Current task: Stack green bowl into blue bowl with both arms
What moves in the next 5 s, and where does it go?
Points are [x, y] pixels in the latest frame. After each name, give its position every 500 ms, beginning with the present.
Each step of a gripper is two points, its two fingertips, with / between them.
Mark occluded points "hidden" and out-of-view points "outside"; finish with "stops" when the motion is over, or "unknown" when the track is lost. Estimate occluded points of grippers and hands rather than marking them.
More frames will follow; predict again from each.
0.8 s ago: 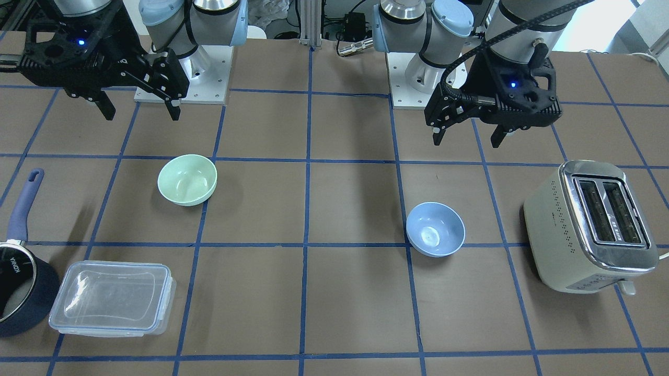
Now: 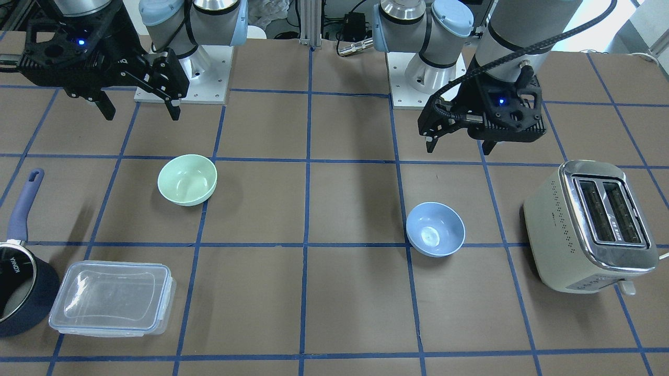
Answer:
green bowl: [187, 180] [187, 180] [187, 180] [187, 180] [187, 180] [187, 180] [186, 179] [185, 179] [187, 182] [194, 190] [235, 196]
blue bowl: [435, 229] [435, 229] [435, 229] [430, 230] [404, 230] [378, 231] [352, 224] [326, 216] [311, 212] stops
robot's left gripper: [482, 153]/[431, 151] [444, 195]/[401, 193] [420, 211]/[383, 209] [415, 226]/[386, 225] [401, 234]/[397, 234] [353, 237]/[351, 237] [302, 228]/[300, 229] [290, 221]/[285, 222] [314, 218]/[283, 220] [395, 204]/[349, 204] [490, 164]/[441, 161]
robot's right gripper: [175, 117]/[116, 116] [175, 118]/[116, 117] [172, 118]/[113, 117] [171, 121]/[113, 121] [141, 138]/[89, 138] [144, 158]/[101, 159] [160, 170]/[123, 170] [174, 178]/[145, 178] [163, 181]/[160, 181] [165, 190]/[163, 190] [219, 207]/[217, 207]

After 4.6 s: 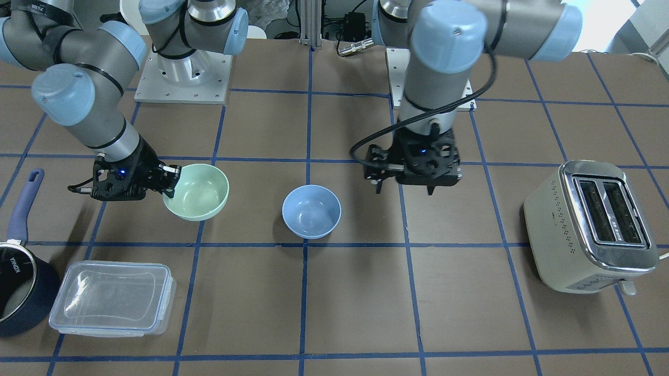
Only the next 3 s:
green bowl: [195, 192] [250, 198] [304, 203] [314, 208] stops
robot's left gripper: [424, 193]/[377, 193] [501, 157]/[451, 154] [509, 147]/[458, 144] [507, 145]/[456, 143] [496, 144]/[447, 144] [494, 138]/[443, 138] [492, 135]/[442, 135]
robot's right gripper: [172, 194]/[170, 194] [240, 209]/[238, 209] [288, 204]/[286, 204] [290, 203]/[286, 202] [286, 205]/[262, 203] [260, 171]/[210, 169] [207, 122]/[150, 126]

